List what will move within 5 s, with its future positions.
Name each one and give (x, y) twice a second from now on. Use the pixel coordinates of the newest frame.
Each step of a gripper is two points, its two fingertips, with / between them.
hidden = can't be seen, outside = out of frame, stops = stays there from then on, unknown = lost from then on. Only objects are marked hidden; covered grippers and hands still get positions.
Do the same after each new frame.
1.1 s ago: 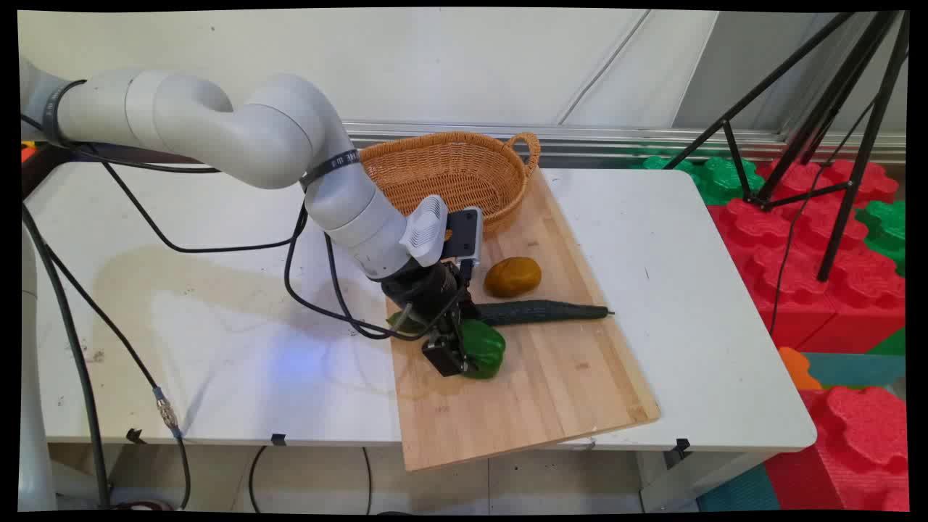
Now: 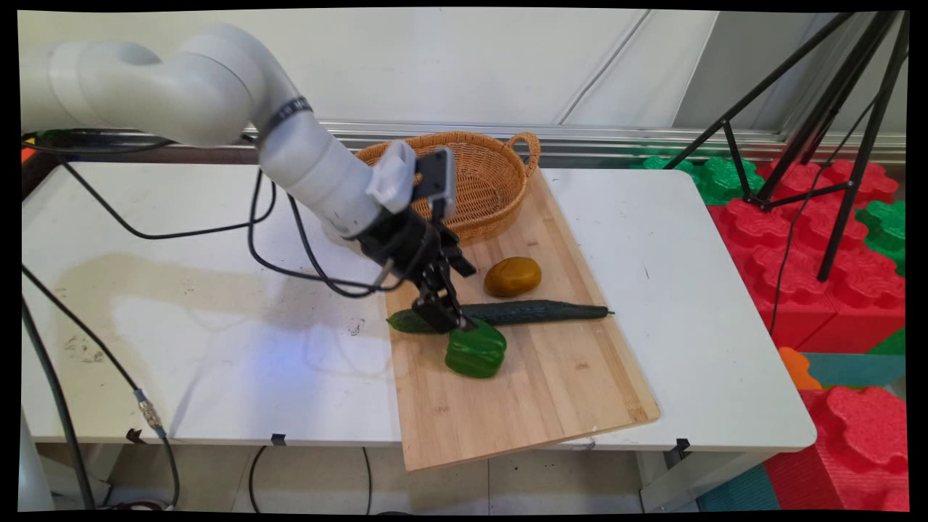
black robot gripper: (464, 326)/(471, 273) (455, 290)/(454, 238) (439, 257)/(435, 206) (456, 240)/(447, 194) (482, 254)/(469, 211) (506, 288)/(490, 246) (508, 309)/(493, 265) (512, 322)/(496, 279) (512, 329)/(496, 286) stops

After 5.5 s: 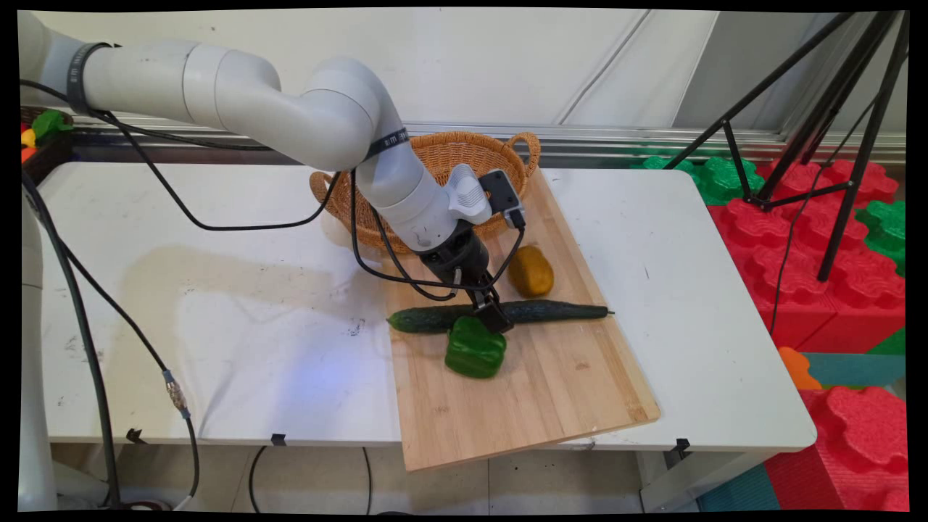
dark green cucumber: (497, 313) (497, 313) (497, 313) (498, 313) (500, 311) (503, 303) (498, 280) (478, 237) (456, 205) (433, 173) (419, 154)
black robot gripper: (505, 329)/(492, 289) (503, 327)/(492, 291) (507, 326)/(497, 292) (513, 327)/(504, 296) (513, 322)/(507, 297) (518, 312)/(512, 290) (513, 288)/(509, 267) (491, 244)/(489, 223) (469, 211)/(465, 191) (446, 178)/(442, 158) (432, 158)/(428, 139)

